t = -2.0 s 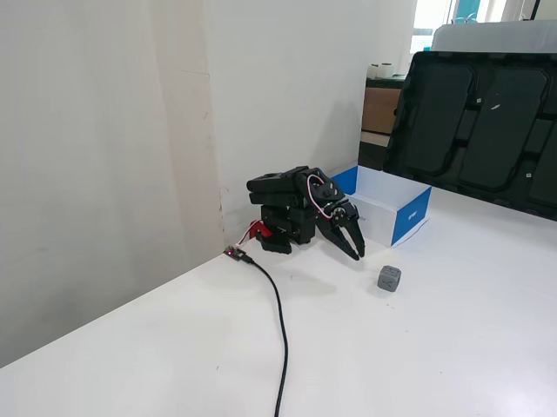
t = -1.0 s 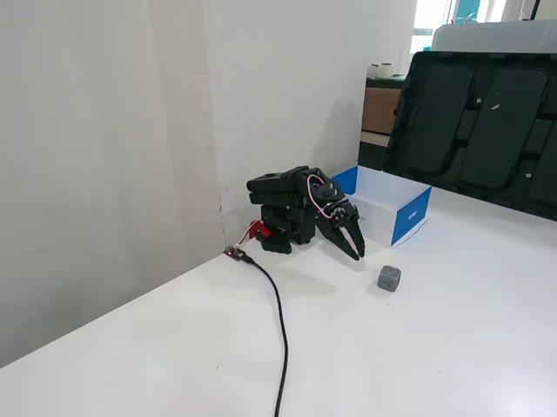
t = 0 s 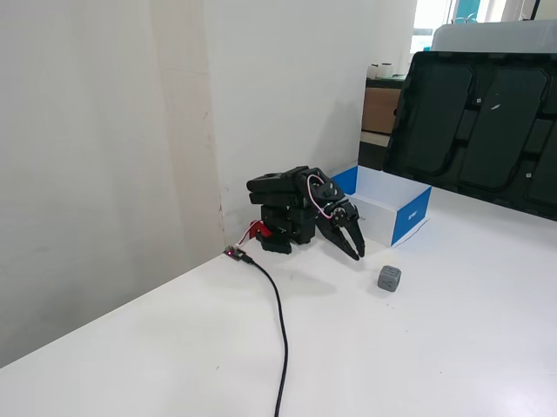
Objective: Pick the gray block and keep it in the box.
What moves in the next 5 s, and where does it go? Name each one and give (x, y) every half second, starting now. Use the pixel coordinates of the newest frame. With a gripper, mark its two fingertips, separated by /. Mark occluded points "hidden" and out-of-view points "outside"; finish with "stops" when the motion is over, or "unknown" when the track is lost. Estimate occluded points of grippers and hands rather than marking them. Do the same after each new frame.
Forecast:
gripper: (361, 260)/(361, 260) (361, 259)/(361, 259) (360, 258)/(360, 258) (364, 251)/(364, 251) (369, 249)/(369, 249) (372, 255)/(379, 256) (378, 263)/(398, 267) (380, 268)/(406, 275) (382, 275)/(408, 282) (385, 277)/(397, 281) (386, 275)/(397, 278)

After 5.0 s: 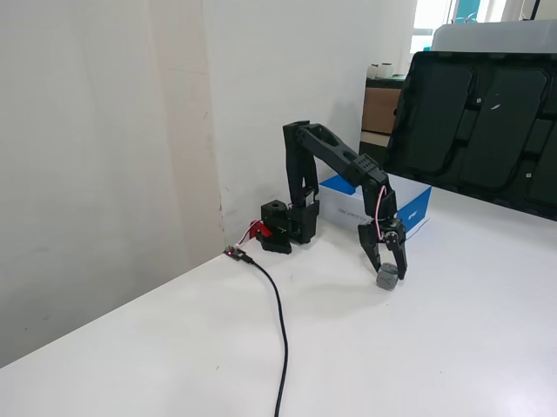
gray block: (387, 276) (414, 227) (419, 181) (393, 171) (388, 172) hidden hidden hidden hidden hidden hidden
gripper: (386, 275)/(397, 278) (414, 229)/(426, 227) (417, 180)/(427, 174) (388, 172)/(396, 167) (383, 178)/(398, 167) (386, 181)/(387, 181) (399, 200)/(399, 200) (379, 239)/(379, 239) (364, 247)/(364, 247) (364, 251)/(364, 251) (358, 257)/(358, 257)

